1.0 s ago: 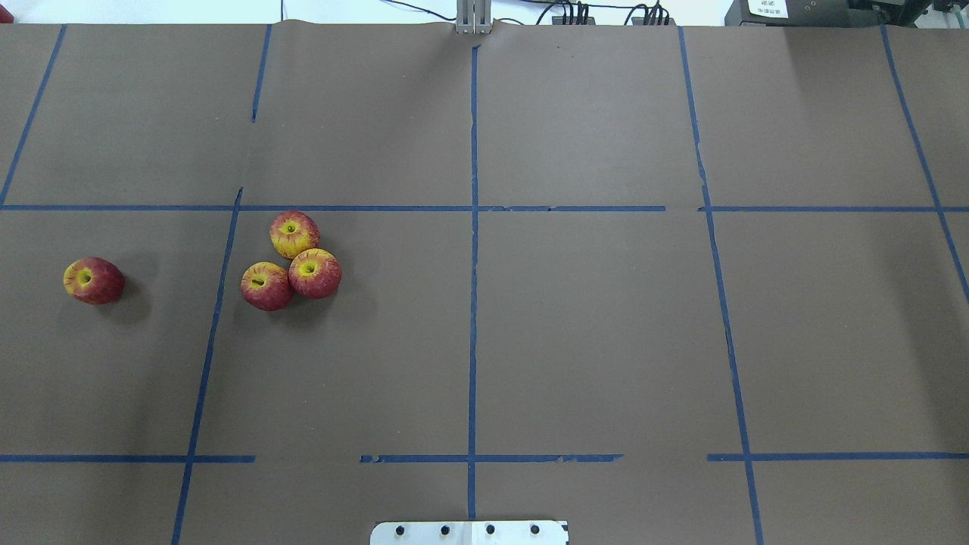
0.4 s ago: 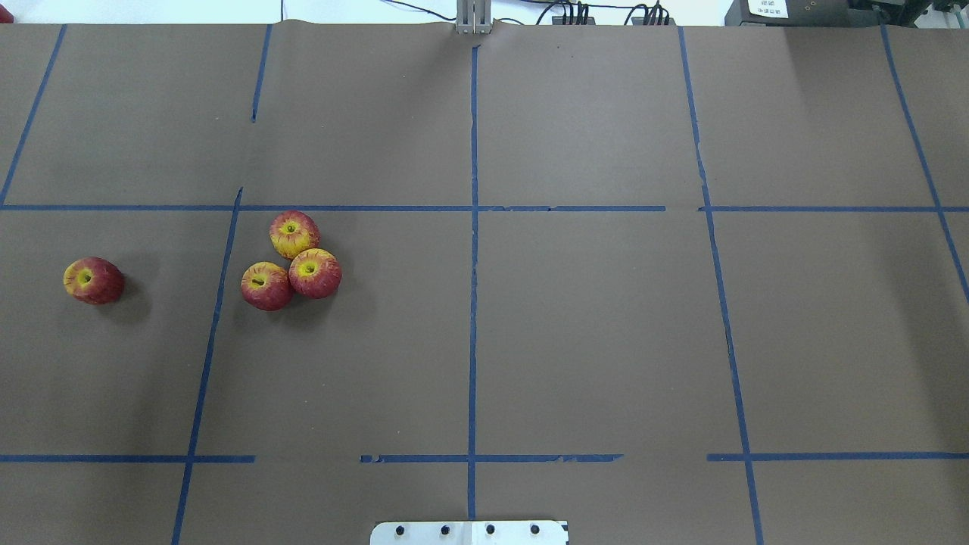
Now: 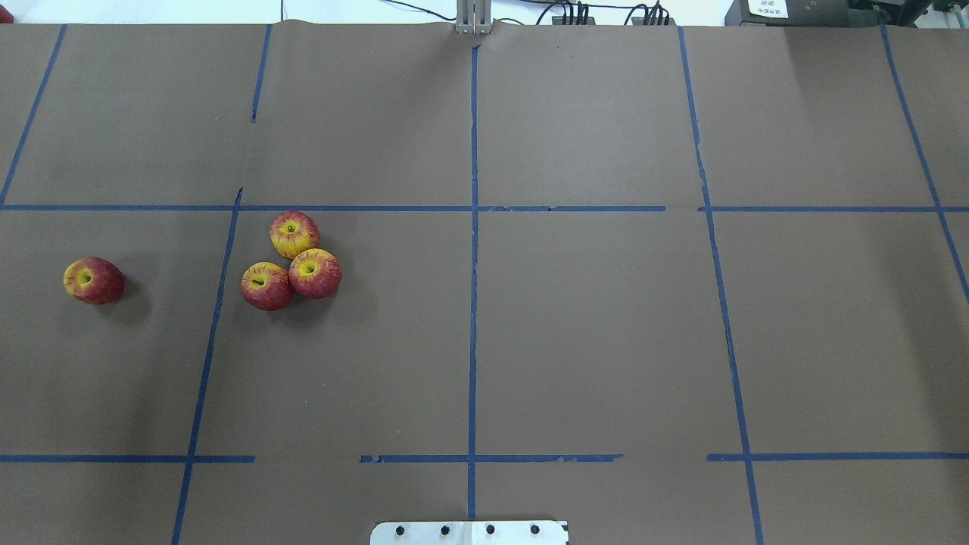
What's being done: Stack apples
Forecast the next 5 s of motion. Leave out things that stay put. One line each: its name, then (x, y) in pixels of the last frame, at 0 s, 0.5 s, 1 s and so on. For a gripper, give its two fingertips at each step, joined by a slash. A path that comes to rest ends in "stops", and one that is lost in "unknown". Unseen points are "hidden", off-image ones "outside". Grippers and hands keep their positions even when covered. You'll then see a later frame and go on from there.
red apple: (94, 280) (94, 280) (94, 280) (94, 280) (94, 280) (96, 279) (119, 260) (181, 224) (262, 246) (277, 253) (277, 253)
robot's left gripper: outside outside outside/(60, 236) (53, 263)/(111, 263) (61, 276)/(118, 276) (62, 279)/(116, 279) (92, 261)/(137, 260) (160, 227)/(204, 219) (243, 250)/(287, 240) (254, 259)/(298, 249) (254, 259)/(298, 250)

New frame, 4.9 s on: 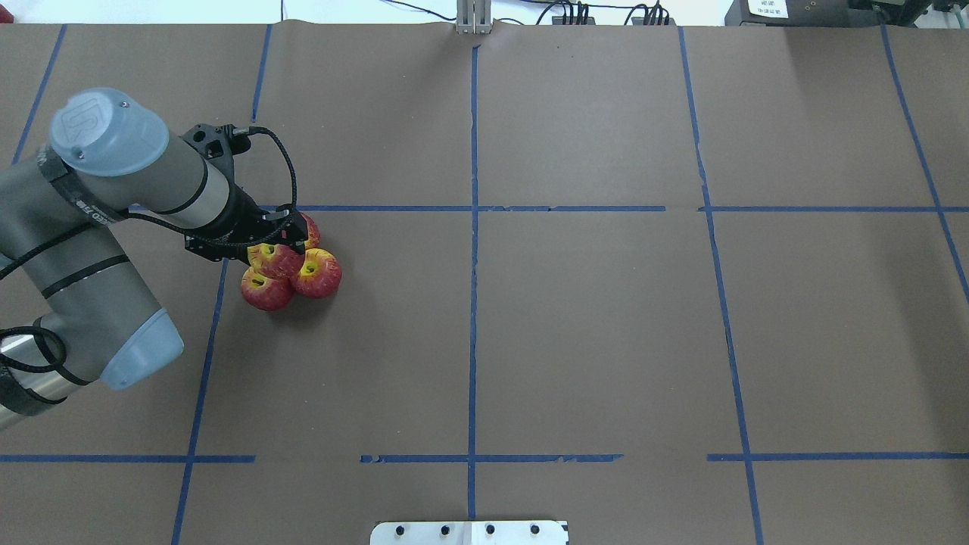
robot's left gripper: (254, 259)/(298, 250) (254, 258)/(298, 249) (253, 255)/(298, 246) (246, 254)/(302, 242) (193, 201)/(255, 192) outside/(62, 179) outside outside outside outside outside

